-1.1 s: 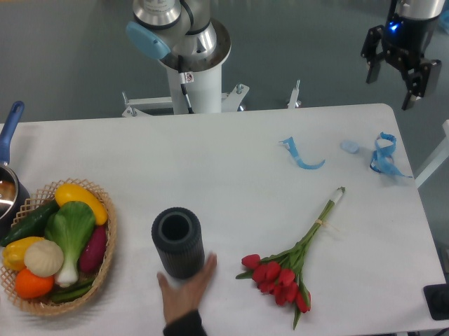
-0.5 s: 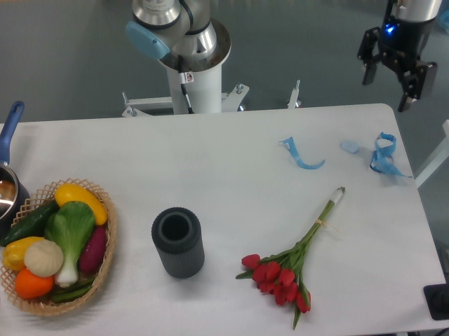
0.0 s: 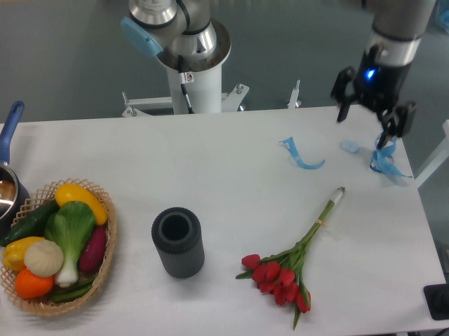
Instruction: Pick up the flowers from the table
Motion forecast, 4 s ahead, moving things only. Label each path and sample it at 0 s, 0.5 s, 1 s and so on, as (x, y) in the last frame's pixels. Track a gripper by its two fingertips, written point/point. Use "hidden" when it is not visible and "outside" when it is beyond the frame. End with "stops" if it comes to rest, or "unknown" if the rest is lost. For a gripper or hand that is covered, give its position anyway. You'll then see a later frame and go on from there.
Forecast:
red tulip bouquet: (292, 260) (292, 260) (292, 260) (292, 260) (292, 260) (291, 260) (291, 265) (286, 273) (269, 260)
gripper: (376, 147)/(339, 124) (341, 206)/(305, 181) (334, 238)/(300, 215) (328, 252)/(296, 229) (321, 251)/(293, 231) (312, 247)/(301, 239) (312, 246)/(306, 242) (310, 255)/(302, 251) (283, 234)/(273, 230)

